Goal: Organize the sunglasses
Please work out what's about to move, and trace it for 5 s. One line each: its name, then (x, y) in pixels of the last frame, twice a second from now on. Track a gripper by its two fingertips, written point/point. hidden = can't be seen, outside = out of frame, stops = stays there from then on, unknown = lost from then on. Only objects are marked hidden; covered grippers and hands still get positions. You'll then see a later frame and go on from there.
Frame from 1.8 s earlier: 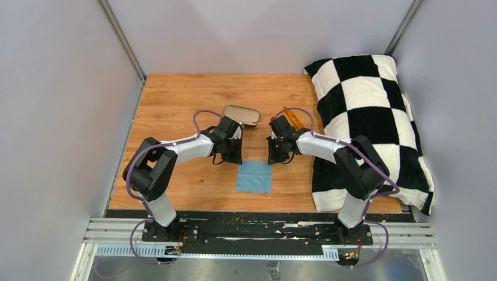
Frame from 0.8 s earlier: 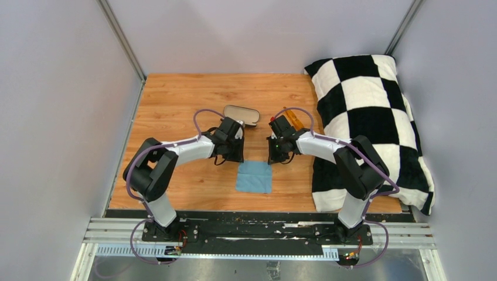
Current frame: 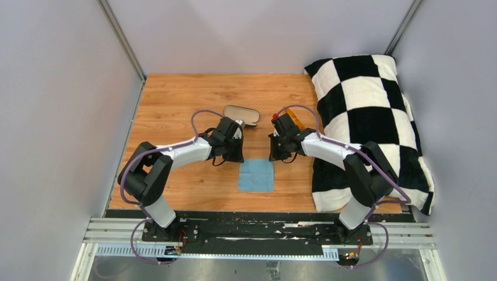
robot's left gripper: (243, 161)/(243, 161) (242, 170)/(242, 170) (244, 174)/(244, 174) (242, 178)/(242, 178) (242, 180)/(242, 180) (241, 182)/(242, 182) (237, 173)/(243, 173) (243, 174)/(247, 174) (244, 177)/(248, 177) (242, 181)/(246, 181) (237, 177)/(241, 178)
robot's right gripper: (270, 160)/(270, 160) (272, 168)/(272, 168) (270, 174)/(270, 174) (272, 183)/(272, 183) (272, 184)/(272, 184) (271, 185)/(272, 185) (270, 182)/(274, 181) (264, 181)/(266, 181) (261, 190)/(263, 189) (265, 187)/(267, 186) (270, 183)/(272, 183)

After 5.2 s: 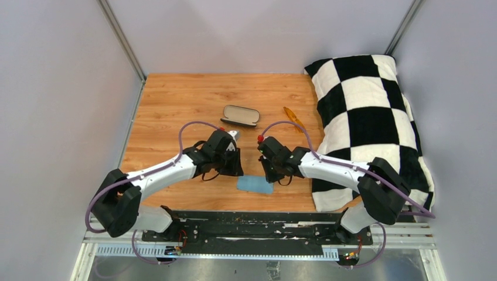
robot's left gripper: (239, 173)/(243, 174) (237, 177)/(241, 177) (250, 172)/(253, 171) (248, 175)/(251, 174) (244, 170)/(247, 170) (244, 174)/(247, 173) (240, 175)/(243, 175) (240, 169)/(243, 170) (244, 172)/(247, 172) (241, 157)/(245, 157) (222, 126)/(230, 124)
robot's right gripper: (267, 179)/(269, 179) (269, 179)/(270, 178) (258, 177)/(259, 177) (260, 177)/(261, 177) (260, 175)/(261, 175) (264, 177)/(265, 177) (270, 176)/(271, 176) (270, 176)/(271, 176) (271, 176)/(272, 176) (271, 171)/(273, 171) (279, 158)/(282, 158)

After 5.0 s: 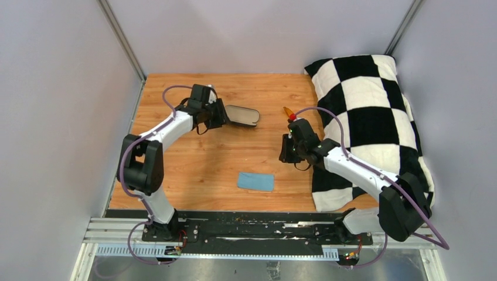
black glasses case with beige lining: (241, 116) (241, 116) (243, 117) (247, 122) (249, 124) (249, 125) (249, 127) (248, 130) (247, 134) (249, 136) (252, 137)
robot's left gripper: (222, 125)/(231, 122) (222, 118)/(231, 113) (222, 121)/(231, 117) (239, 142)/(247, 139) (235, 120)/(249, 118) (229, 111)/(243, 112) (241, 126)/(244, 127) (230, 139)/(232, 139) (230, 145)/(232, 145) (242, 140)/(249, 140) (236, 126)/(245, 125)
robot's right gripper: (280, 158)/(284, 158) (285, 159)/(288, 159) (286, 161)/(289, 161) (286, 161)/(289, 161) (286, 162)/(289, 162) (287, 163)/(291, 163) (287, 166)/(290, 166) (284, 168)/(288, 168) (284, 173)/(289, 173) stops

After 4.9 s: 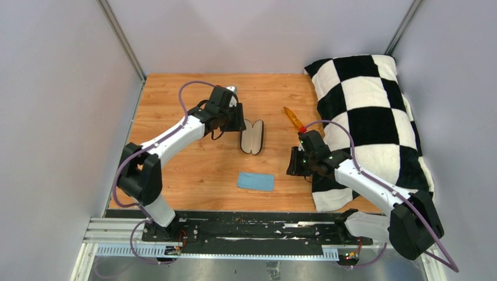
black glasses case with beige lining: (252, 137) (252, 137) (251, 137) (249, 137) (248, 137) (249, 144) (257, 147) stops
robot's left gripper: (236, 128)/(246, 128) (236, 138)/(245, 138) (241, 135)/(248, 135) (242, 129)/(243, 128) (238, 135)/(240, 135) (241, 145)/(242, 145) (246, 146)/(248, 146) (246, 142)/(249, 141) (245, 129)/(248, 127) (229, 140)/(233, 139) (225, 148)/(228, 147)
robot's right gripper: (287, 172)/(292, 172) (288, 172)/(293, 172) (288, 172)/(293, 172) (289, 171)/(294, 171) (290, 171)/(295, 171) (290, 172)/(295, 172) (290, 172)/(295, 172) (288, 165)/(293, 165) (281, 166)/(286, 166) (270, 160)/(276, 160) (264, 157)/(268, 158)

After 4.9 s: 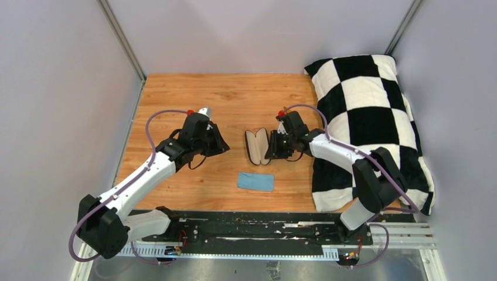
robot's left gripper: (225, 148)/(228, 147) (221, 147)/(225, 146) (214, 152)/(219, 151) (211, 155)/(216, 154) (218, 160)/(224, 159) (228, 176)/(234, 175) (234, 178)/(240, 176) (235, 180)/(241, 179) (239, 179)/(244, 178) (240, 180)/(243, 179) (235, 178)/(243, 177)
robot's right gripper: (265, 157)/(269, 158) (249, 166)/(253, 166) (237, 153)/(241, 153) (239, 142)/(243, 142) (277, 167)/(282, 166) (278, 182)/(284, 183) (272, 182)/(277, 184) stops

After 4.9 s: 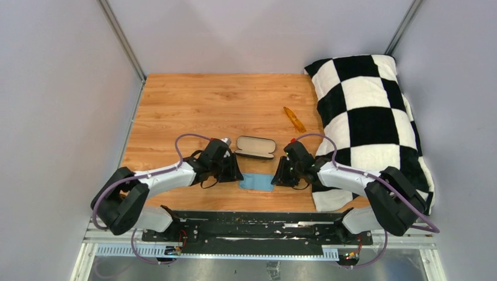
robot's left gripper: (236, 179)/(243, 178) (237, 183)/(246, 182) (243, 182)/(246, 181) (244, 182)/(244, 182) (243, 182)/(243, 182) (244, 183)/(244, 183) (244, 183)/(244, 183) (244, 183)/(244, 183) (245, 183)/(245, 183) (245, 183)/(245, 183) (249, 178)/(249, 178)

